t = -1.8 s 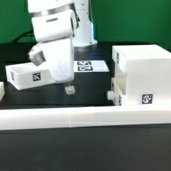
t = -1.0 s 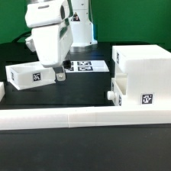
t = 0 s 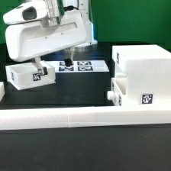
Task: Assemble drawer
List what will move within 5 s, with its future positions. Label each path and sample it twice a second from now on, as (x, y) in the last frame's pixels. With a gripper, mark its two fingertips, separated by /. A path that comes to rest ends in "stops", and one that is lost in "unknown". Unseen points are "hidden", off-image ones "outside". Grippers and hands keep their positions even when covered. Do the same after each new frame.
white drawer with knob: (30, 75) (30, 75) (30, 75) (30, 75) (30, 75) (30, 75) (30, 74) (36, 68) (51, 68) (53, 69) (59, 70)
gripper: (45, 74)/(66, 67) (34, 63)/(55, 59) (27, 59)/(48, 56) (34, 67)/(56, 64) (33, 75)/(54, 72) (37, 74)/(50, 72) (44, 73)/(45, 73) (48, 68)/(49, 68) (62, 65)/(63, 65) (65, 66)/(66, 66) (67, 68)/(68, 68)

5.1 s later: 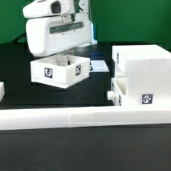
white drawer with knob: (60, 70) (70, 69) (86, 74) (88, 76) (89, 77) (90, 78) (92, 79) (95, 78) (95, 79) (97, 78) (100, 78)
gripper: (67, 68)/(67, 68) (69, 68)/(69, 68) (79, 71)/(79, 70) (80, 73)/(80, 72) (81, 75)/(80, 74) (81, 76)/(81, 75) (80, 76)/(80, 75) (84, 74)/(83, 74) (82, 75)/(82, 75) (85, 75)/(84, 74) (84, 75)/(84, 74)

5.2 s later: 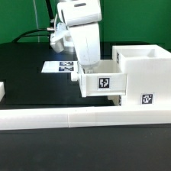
white drawer with knob: (102, 78) (103, 78) (107, 78) (113, 78) (113, 78) (113, 78) (113, 78) (113, 78) (114, 78) (116, 78) (122, 77)
gripper: (88, 75)/(87, 74) (89, 75)/(89, 75) (92, 75)/(92, 74) (99, 74)/(99, 74) (100, 76)/(98, 73) (101, 73)/(97, 64) (84, 53)/(82, 45) (68, 74)/(67, 64) (84, 82)/(81, 71) (87, 82)/(84, 70) (96, 83)/(91, 71)

